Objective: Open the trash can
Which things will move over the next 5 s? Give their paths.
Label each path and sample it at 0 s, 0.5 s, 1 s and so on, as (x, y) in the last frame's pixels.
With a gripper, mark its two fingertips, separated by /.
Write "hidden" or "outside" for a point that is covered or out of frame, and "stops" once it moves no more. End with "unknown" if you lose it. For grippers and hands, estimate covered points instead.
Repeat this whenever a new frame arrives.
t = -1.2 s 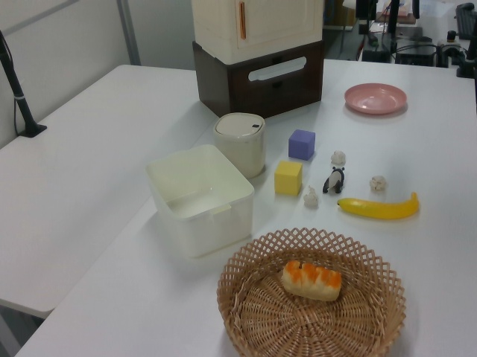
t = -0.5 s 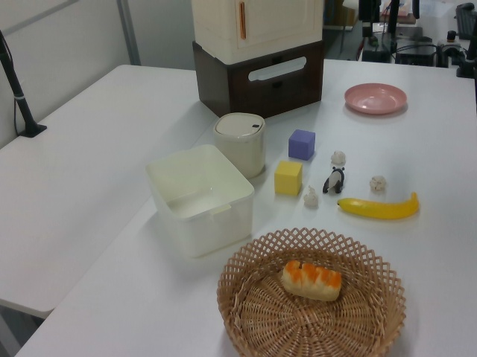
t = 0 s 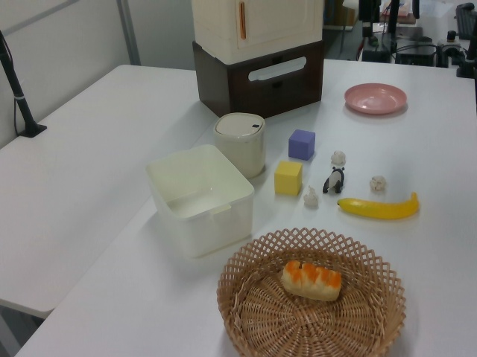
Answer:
gripper: (376, 23)/(368, 36) (376, 23)/(369, 37) (376, 23)/(369, 37) (376, 23)/(369, 37) (376, 23)/(369, 37) (376, 25)/(369, 37) (373, 35)/(372, 37) (368, 39)/(368, 39) (323, 52)/(323, 52) (290, 72)/(290, 72) (268, 96)/(268, 97)

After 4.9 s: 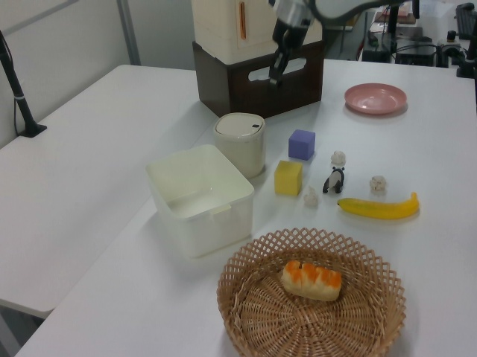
cream trash can lid: (239, 124) (239, 124) (239, 124) (239, 124) (236, 122) (223, 108) stops
gripper: (271, 90)/(271, 91) (258, 110)/(258, 110) (249, 119)/(248, 119) (249, 123)/(249, 123) (248, 121)/(248, 121) (254, 104)/(254, 104) (282, 83)/(282, 83) (325, 64)/(325, 64) (346, 53)/(346, 53) (351, 49)/(348, 55) (354, 41)/(346, 53)

